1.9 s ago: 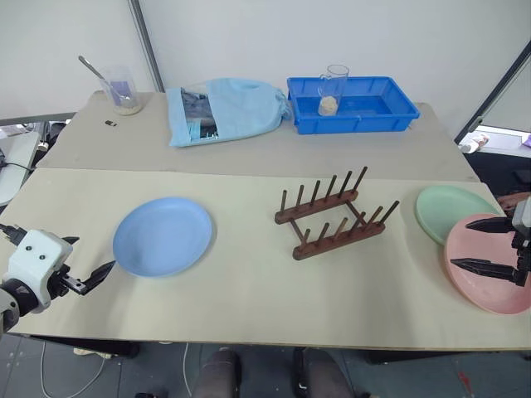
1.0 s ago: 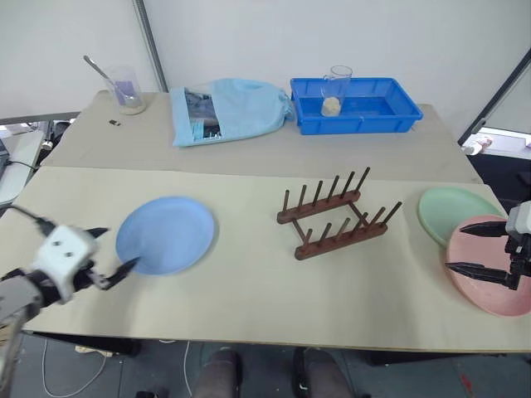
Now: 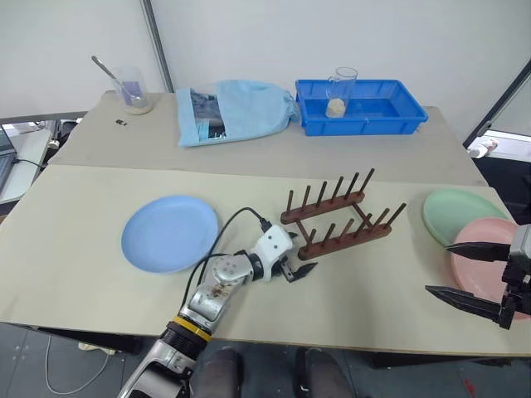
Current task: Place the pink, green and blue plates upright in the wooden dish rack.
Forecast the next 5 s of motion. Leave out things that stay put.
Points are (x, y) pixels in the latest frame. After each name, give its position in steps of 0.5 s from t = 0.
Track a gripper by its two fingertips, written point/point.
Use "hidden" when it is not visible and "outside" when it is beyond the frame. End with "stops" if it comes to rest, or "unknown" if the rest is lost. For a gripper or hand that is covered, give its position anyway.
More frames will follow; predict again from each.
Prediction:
wooden dish rack: (340, 220) (343, 217) (369, 232) (370, 231) (370, 230) (367, 216) (365, 209) stops
pink plate: (500, 268) (502, 269) (504, 270) (501, 269) (501, 268) (499, 264) (497, 262) (499, 264) (493, 259) (496, 261) (506, 245)
left gripper: (299, 235)/(318, 263) (310, 244)/(320, 256) (324, 247)/(330, 262) (304, 235)/(308, 269) (325, 251)/(330, 267) (319, 230)/(320, 240) (319, 223)/(320, 234) (314, 233)/(321, 245) (310, 237)/(310, 274) (310, 236)/(308, 283) (310, 233)/(308, 279)
right gripper: (446, 248)/(425, 287) (446, 252)/(424, 293) (443, 274)/(421, 314) (438, 277)/(414, 313) (419, 256)/(396, 275) (400, 241)/(384, 251) (398, 234)/(384, 242) (401, 240)/(382, 253) (438, 256)/(419, 259) (446, 260)/(434, 265) (452, 258)/(444, 264)

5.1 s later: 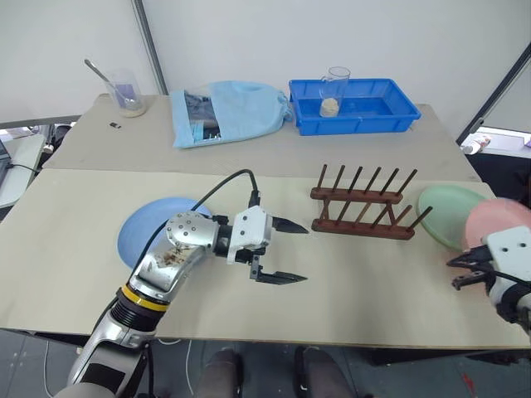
pink plate: (509, 240) (459, 129) (449, 138) (441, 151) (432, 162) (425, 168) (418, 174) (414, 178) stops
green plate: (463, 220) (466, 221) (468, 221) (466, 220) (464, 220) (460, 217) (457, 215) (455, 213) (457, 214) (459, 214) (504, 189)
left gripper: (309, 232)/(308, 279) (302, 203)/(306, 250) (301, 195)/(306, 241) (305, 188)/(311, 235) (309, 182)/(314, 231) (310, 189)/(313, 238) (311, 195)/(312, 246) (311, 200)/(311, 251) (313, 203)/(312, 255) (316, 206)/(314, 259) (319, 204)/(318, 257)
right gripper: (455, 258)/(446, 264) (458, 136)/(451, 137) (462, 132)/(455, 133) (461, 136)/(454, 137) (459, 138)/(451, 139) (460, 170)/(445, 179) (461, 201)/(439, 219) (455, 218)/(431, 240) (445, 221)/(430, 232) (437, 222)/(430, 226) (480, 202)/(473, 206)

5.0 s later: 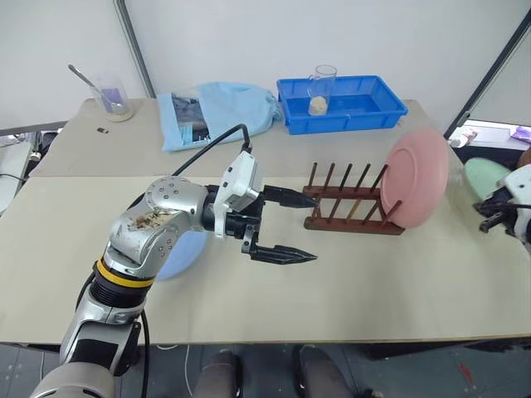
green plate: (504, 189) (509, 54) (424, 44) (388, 121) (381, 154) (381, 165) (380, 172) stops
blue plate: (158, 240) (156, 242) (158, 240) (158, 240) (158, 240) (158, 240) (158, 240) (155, 241) (158, 240) (166, 235) (199, 206)
left gripper: (319, 204)/(318, 257) (314, 197)/(314, 248) (296, 192)/(300, 240) (288, 194)/(293, 240) (290, 192)/(295, 238) (291, 190)/(297, 237) (288, 178)/(299, 223) (132, 196)/(172, 202) (112, 254)/(130, 243) (134, 258)/(139, 247) (154, 217)/(158, 210)
right gripper: (480, 202)/(473, 206) (489, 76)/(482, 79) (426, 50)/(418, 52) (401, 114)/(393, 115) (394, 138)/(387, 139) (393, 139)/(385, 140) (424, 110)/(396, 119) (361, 137)/(346, 173) (309, 166)/(308, 211) (286, 178)/(291, 223) (267, 183)/(270, 218)

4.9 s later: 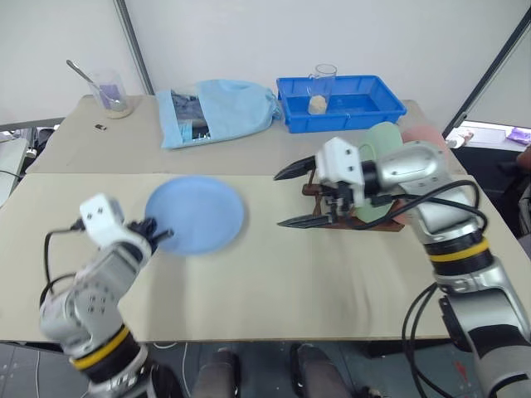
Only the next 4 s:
wooden dish rack: (357, 201) (352, 199) (348, 198) stops
pink plate: (415, 175) (412, 173) (408, 172) stops
green plate: (376, 172) (373, 171) (368, 169) stops
blue plate: (194, 215) (220, 173) (226, 171) (217, 139) (258, 82) (308, 111) (332, 131) (331, 158) (329, 170)
left gripper: (149, 226)/(154, 219) (174, 181)/(178, 175) (168, 170)/(182, 166) (155, 137)/(182, 151) (193, 154)/(216, 189) (231, 164)/(244, 204) (250, 170)/(259, 213) stops
right gripper: (273, 178)/(277, 224) (245, 202)/(241, 192) (243, 201)/(240, 192) (234, 171)/(235, 165) (267, 117)/(260, 118) (310, 127)/(303, 129) (330, 139)/(323, 140) (331, 144)/(321, 146) (350, 142)/(315, 145)

